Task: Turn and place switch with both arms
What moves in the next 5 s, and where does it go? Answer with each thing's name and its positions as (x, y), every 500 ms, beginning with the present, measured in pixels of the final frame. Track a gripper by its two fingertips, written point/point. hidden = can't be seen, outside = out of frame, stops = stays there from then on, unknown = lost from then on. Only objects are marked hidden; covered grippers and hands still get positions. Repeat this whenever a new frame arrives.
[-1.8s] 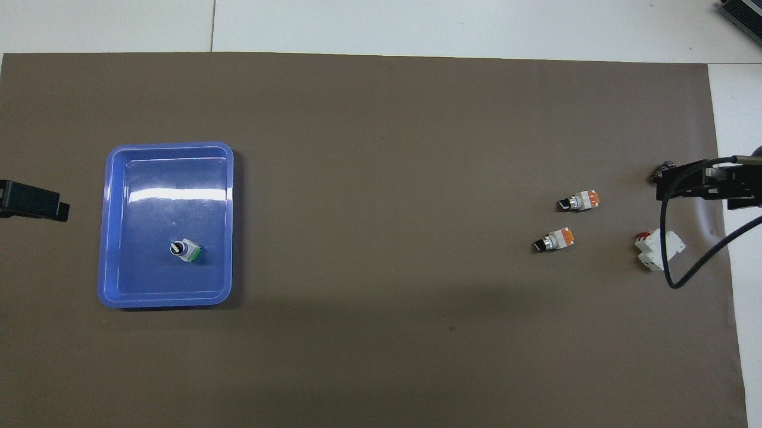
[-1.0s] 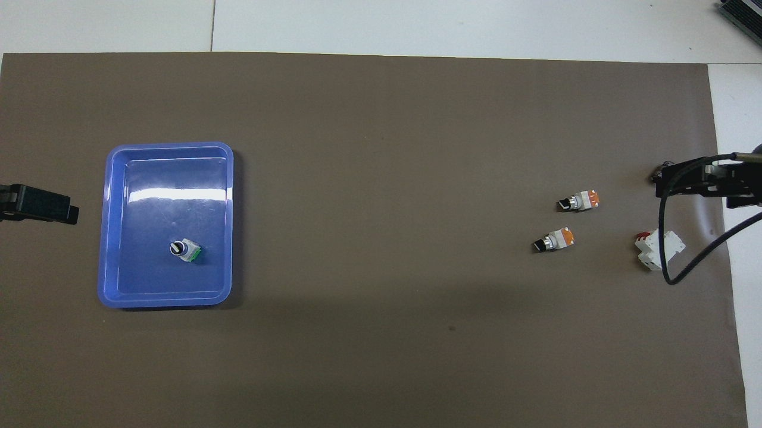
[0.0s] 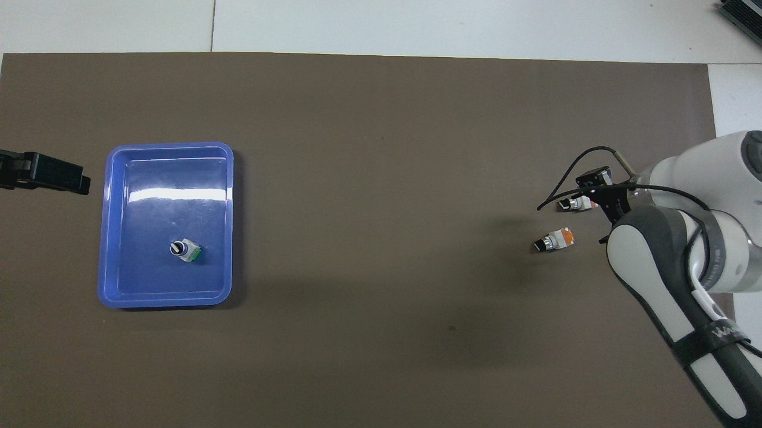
white and orange rotary switch with black knob: (554, 240) (554, 240) (554, 240) (552, 237) (516, 213) (460, 181) (387, 178) (334, 179) (320, 182) stops
robot's left gripper: (80, 185)/(10, 180) (87, 196)/(18, 192) (88, 194)/(20, 189) (90, 195)/(22, 190) (101, 200)/(35, 189) (109, 207)/(44, 195) (195, 193)/(140, 205) (247, 185)/(199, 224) (282, 171)/(247, 213) (294, 172)/(269, 205) (302, 172)/(285, 194)
robot's right gripper: (602, 236)/(576, 196) (581, 251)/(564, 211) (569, 252)/(554, 213) (558, 247)/(549, 222) (535, 221)/(531, 202) (458, 193)/(458, 171) (383, 190)/(383, 164) (327, 195)/(330, 169) (316, 198)/(319, 171) stops

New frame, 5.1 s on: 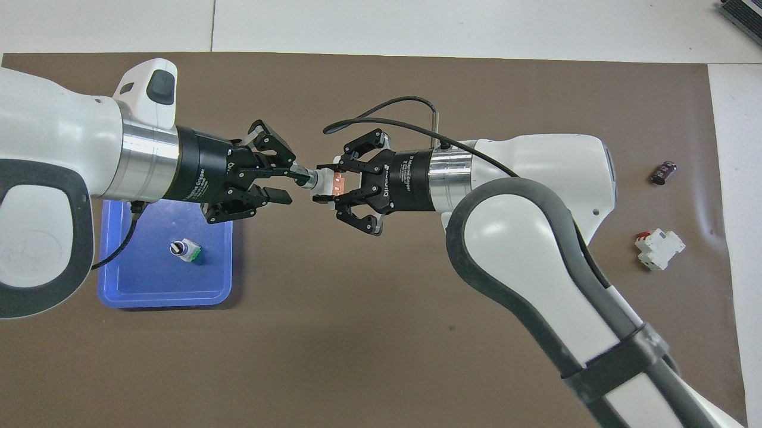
robot's left gripper: (303, 173)/(287, 195) (303, 178)/(294, 190) (302, 179)/(298, 183) (303, 177)/(298, 180) (295, 180)/(290, 179) (293, 180)/(289, 177) stops

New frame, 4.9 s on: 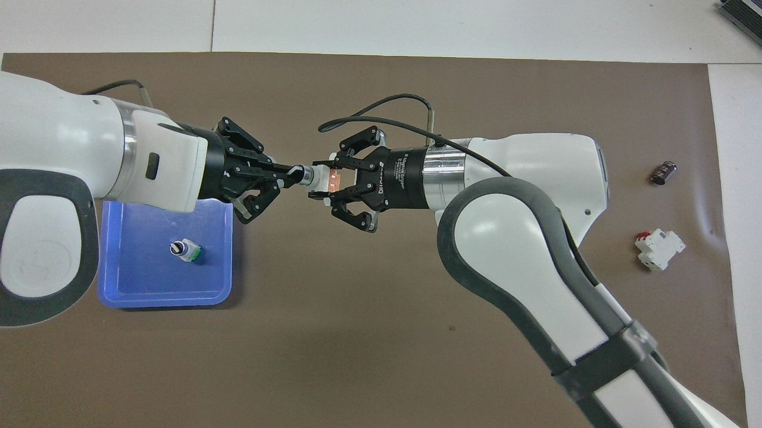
white and orange rotary switch with black knob: (317, 178) (299, 174) (270, 185) (223, 196) (173, 205) (162, 211) (165, 218) stops
robot's left gripper: (289, 178)/(287, 173) (273, 175)/(271, 169) (254, 181)/(252, 175) (208, 202)/(206, 197) (145, 206)/(143, 201) (145, 216)/(144, 211) (148, 232)/(138, 214) (161, 250)/(129, 219) (173, 237)/(131, 213) (166, 210)/(113, 193) (119, 168)/(49, 156)
robot's right gripper: (312, 193)/(315, 167) (321, 208)/(326, 153) (379, 208)/(375, 141) (495, 204)/(459, 159) (640, 175)/(582, 157) (690, 190)/(624, 175) (716, 205)/(646, 195) (726, 201)/(657, 192) stops

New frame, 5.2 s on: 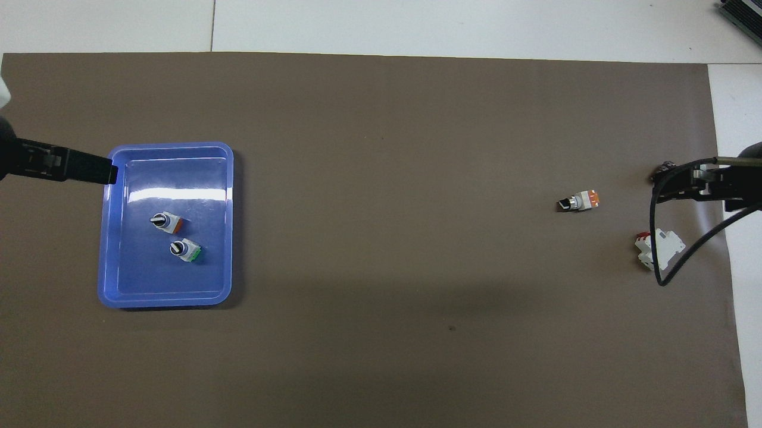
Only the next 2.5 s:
robot's left gripper: (109, 171)/(37, 162) (98, 204)/(25, 198) (92, 203)/(18, 199) (89, 202)/(14, 198) (83, 201)/(8, 197) (48, 202)/outside

